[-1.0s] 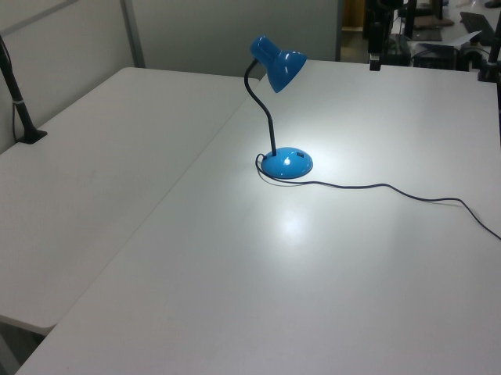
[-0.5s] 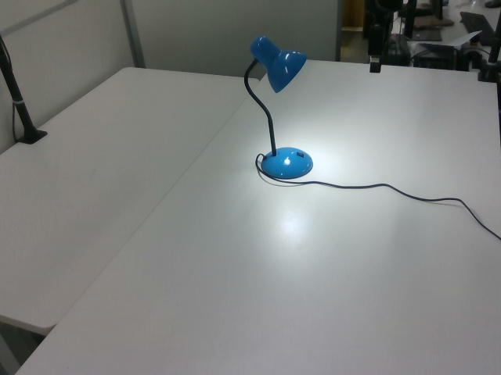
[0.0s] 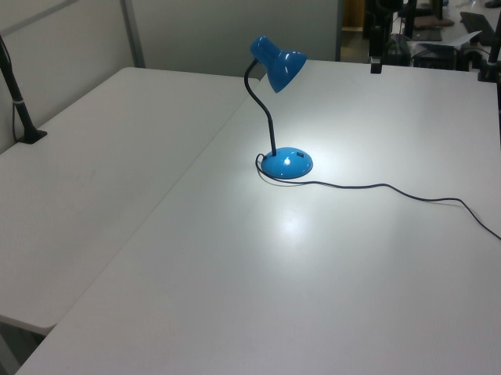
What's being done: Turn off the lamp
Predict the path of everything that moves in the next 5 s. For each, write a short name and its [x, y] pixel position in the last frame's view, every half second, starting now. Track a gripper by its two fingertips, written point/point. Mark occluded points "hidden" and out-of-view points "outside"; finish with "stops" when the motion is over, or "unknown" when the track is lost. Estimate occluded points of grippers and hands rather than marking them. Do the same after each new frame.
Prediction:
gripper: [382, 57]/[376, 72] [380, 69]/[380, 70] [372, 75]/[372, 75] [344, 91]/[344, 92] [333, 117]/[333, 117] [319, 135]/[319, 135] [310, 143]/[310, 143] [303, 151]/[303, 151] [302, 153]/[302, 153] stops

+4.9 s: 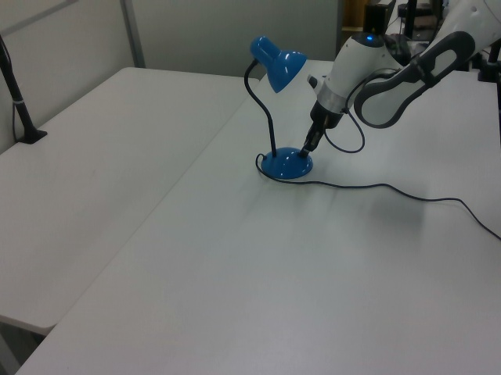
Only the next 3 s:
gripper: [303, 155]/[303, 155] [314, 161]/[314, 161] [335, 139]/[335, 139] [363, 108]/[363, 109] [368, 83]/[367, 85] [370, 70]/[365, 87] [379, 57]/[373, 76]

